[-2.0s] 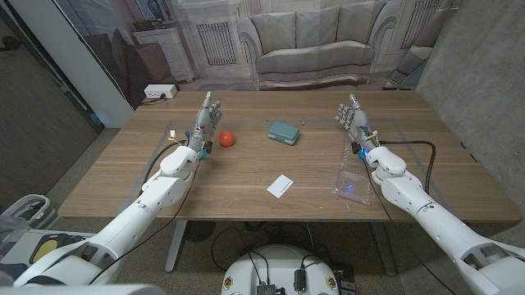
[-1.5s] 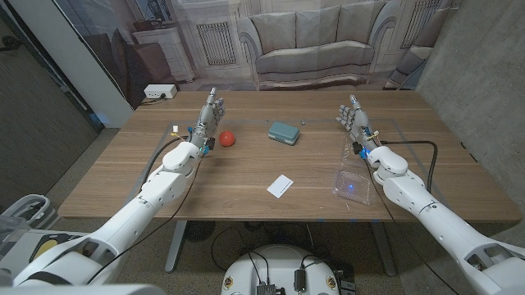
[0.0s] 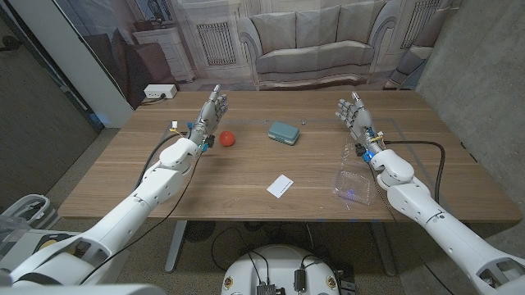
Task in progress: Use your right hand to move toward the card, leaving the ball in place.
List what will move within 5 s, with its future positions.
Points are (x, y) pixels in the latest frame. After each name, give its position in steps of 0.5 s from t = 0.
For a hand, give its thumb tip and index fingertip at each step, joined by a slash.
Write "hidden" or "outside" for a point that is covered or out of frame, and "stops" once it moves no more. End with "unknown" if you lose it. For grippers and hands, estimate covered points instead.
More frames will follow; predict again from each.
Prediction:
right robot hand: (354, 93)/(341, 101) (354, 93)/(340, 100) (351, 92)/(338, 97) (350, 92)/(336, 95) (348, 91)/(333, 94) (346, 90)/(331, 92) (346, 92)/(329, 93) (344, 94)/(326, 93) (339, 98)/(322, 96) (333, 102)/(317, 97) (326, 109)/(311, 100)

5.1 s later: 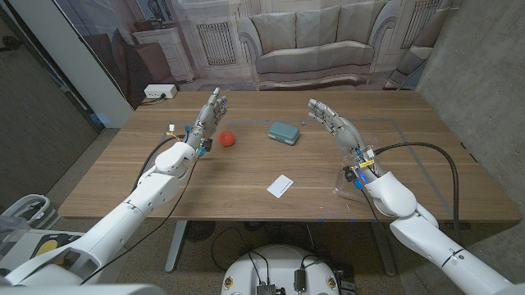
right robot hand: (325, 111)/(310, 101) (319, 115)/(306, 104) (314, 119)/(303, 107) (307, 125)/(298, 111) (298, 132)/(290, 115) (289, 138)/(284, 118) (281, 144)/(277, 122) (276, 150)/(274, 128) (272, 155)/(270, 133) (270, 160)/(269, 136) (267, 165)/(266, 139)

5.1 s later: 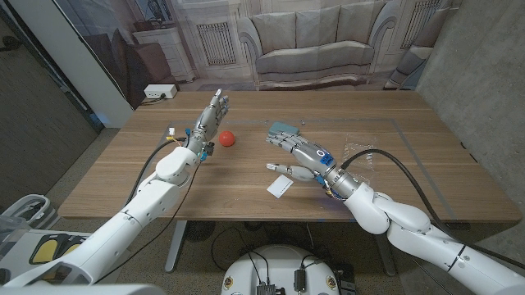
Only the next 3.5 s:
right robot hand: (267, 166)/(266, 139) (264, 171)/(263, 144) (261, 176)/(259, 149) (258, 181)/(257, 154) (257, 182)/(256, 157) (257, 185)/(256, 160) (256, 189)/(255, 164) (255, 191)/(255, 167)

